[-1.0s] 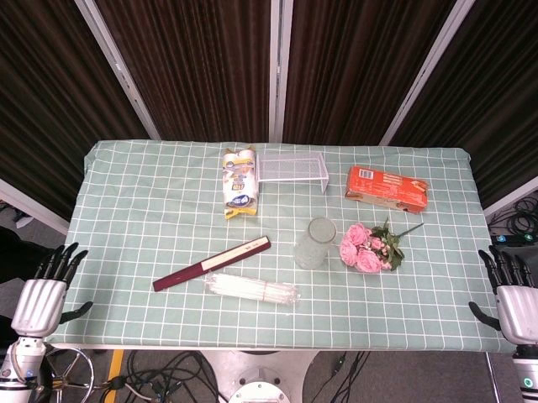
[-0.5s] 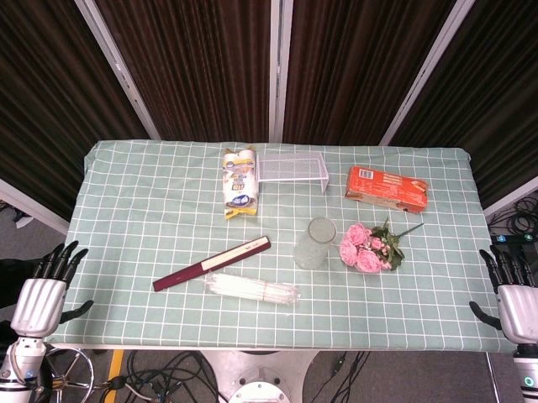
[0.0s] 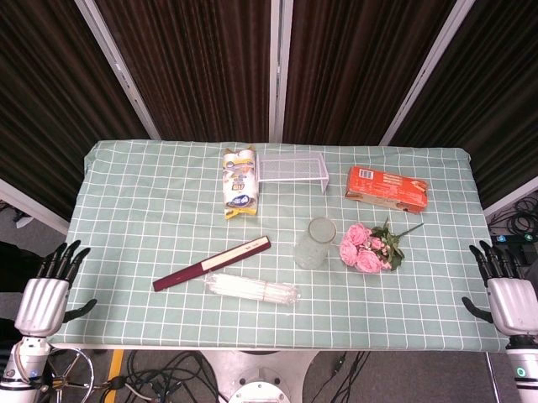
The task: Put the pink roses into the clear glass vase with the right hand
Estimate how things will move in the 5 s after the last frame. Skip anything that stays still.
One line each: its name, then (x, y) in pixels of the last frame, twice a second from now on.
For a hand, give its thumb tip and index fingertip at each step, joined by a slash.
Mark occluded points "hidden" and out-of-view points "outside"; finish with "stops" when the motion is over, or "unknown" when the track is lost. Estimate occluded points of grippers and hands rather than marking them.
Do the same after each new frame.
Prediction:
pink rose bouquet: (372, 248) (372, 248) (372, 248) (372, 248) (372, 247) (380, 250) (394, 241) (399, 228) (390, 232) (393, 232) (383, 229)
right robot hand: (462, 298)/(470, 246) (444, 290)/(441, 238) (412, 276)/(399, 226) (393, 269)/(381, 219) (383, 264)/(367, 221) (379, 253)/(373, 231) (391, 239)/(388, 223) (401, 222)/(402, 198) (380, 227)/(371, 196) (359, 238)/(356, 201) (341, 239)/(343, 204)

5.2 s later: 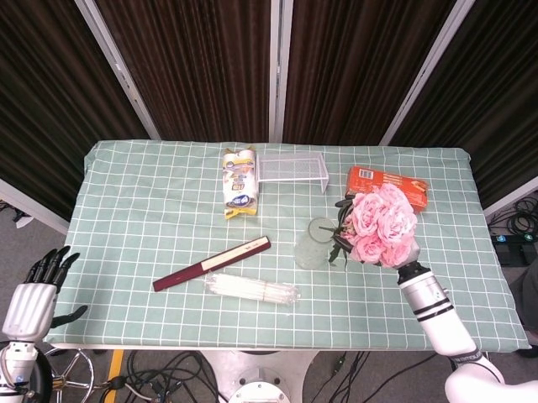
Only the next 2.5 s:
pink rose bouquet: (375, 227) (355, 217) (344, 212) (326, 209) (322, 207) (322, 207)
right robot hand: (335, 237)/(336, 205) (319, 226)/(324, 197) (316, 223)/(316, 198) (313, 234)/(338, 185) (360, 232)/(388, 165) (449, 267)/(480, 216)

